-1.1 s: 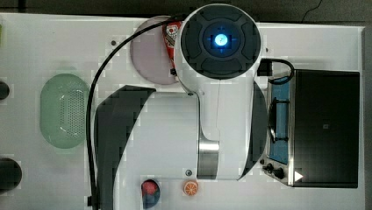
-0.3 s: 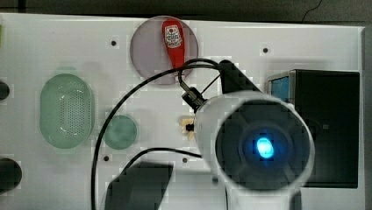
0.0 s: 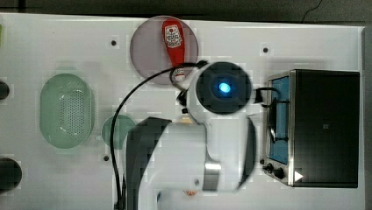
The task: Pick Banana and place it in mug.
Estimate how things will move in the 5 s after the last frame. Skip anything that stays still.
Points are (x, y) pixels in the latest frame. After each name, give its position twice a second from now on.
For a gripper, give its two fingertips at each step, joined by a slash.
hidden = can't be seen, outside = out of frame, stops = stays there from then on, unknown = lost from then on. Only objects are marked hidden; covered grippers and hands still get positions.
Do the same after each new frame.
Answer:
peeled yellow banana: (191, 125) (191, 125) (191, 125) (191, 125) (191, 125) (191, 121) (194, 119) hidden (148, 125) (124, 130) (122, 128)
gripper: (219, 125)/(190, 107) (209, 138)/(184, 133) (209, 125)/(184, 128) (212, 136)/(190, 139) (202, 128)/(190, 130) (204, 124)/(193, 127) (212, 130)/(199, 132) (193, 117)/(177, 120) (136, 138)/(121, 139) (118, 135)/(103, 136) (122, 137)/(109, 138)

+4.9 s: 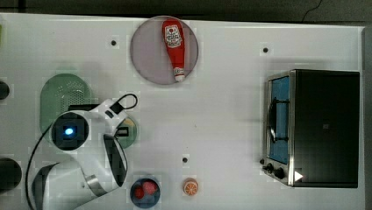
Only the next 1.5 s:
gripper: (117, 133)/(104, 133) (128, 145)/(108, 145) (128, 133)/(99, 133) (169, 116)/(134, 106)

